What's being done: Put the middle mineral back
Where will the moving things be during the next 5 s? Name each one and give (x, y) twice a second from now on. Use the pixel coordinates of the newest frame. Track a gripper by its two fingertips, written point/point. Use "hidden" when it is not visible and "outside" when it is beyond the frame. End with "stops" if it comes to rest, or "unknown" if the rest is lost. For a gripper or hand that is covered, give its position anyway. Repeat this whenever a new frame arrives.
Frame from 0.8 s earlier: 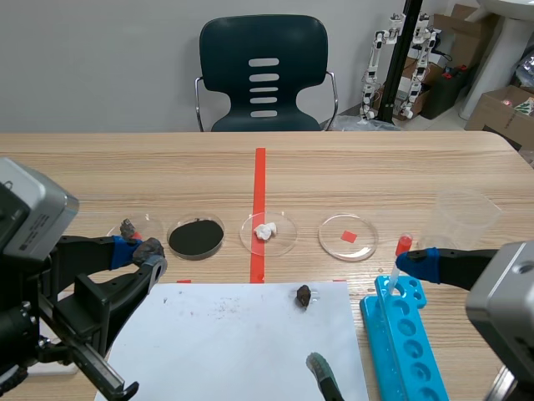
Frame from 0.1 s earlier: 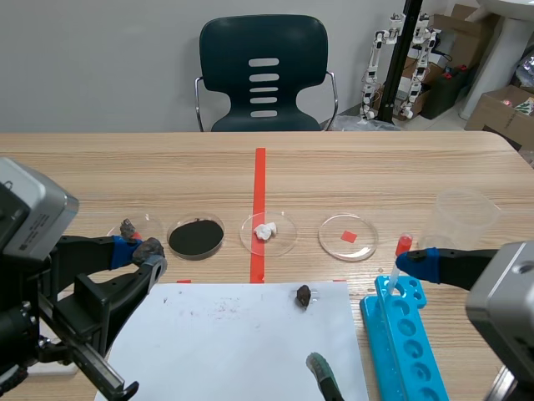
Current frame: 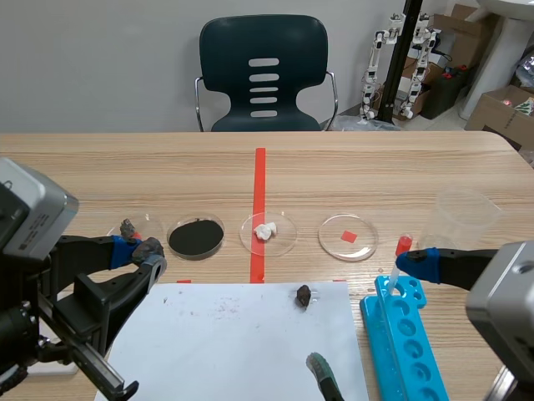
gray rough mineral: (149, 253) (149, 253) (171, 241) hidden hidden hidden hidden (219, 306) stops
robot's left gripper: (142, 252)/(153, 260) (142, 252)/(153, 260) (164, 241)/(175, 246) (193, 262)/(204, 264) (208, 293)/(218, 295) (216, 297)/(226, 298) (211, 303)/(242, 307) (195, 264)/(263, 272) (189, 247)/(260, 259) stops

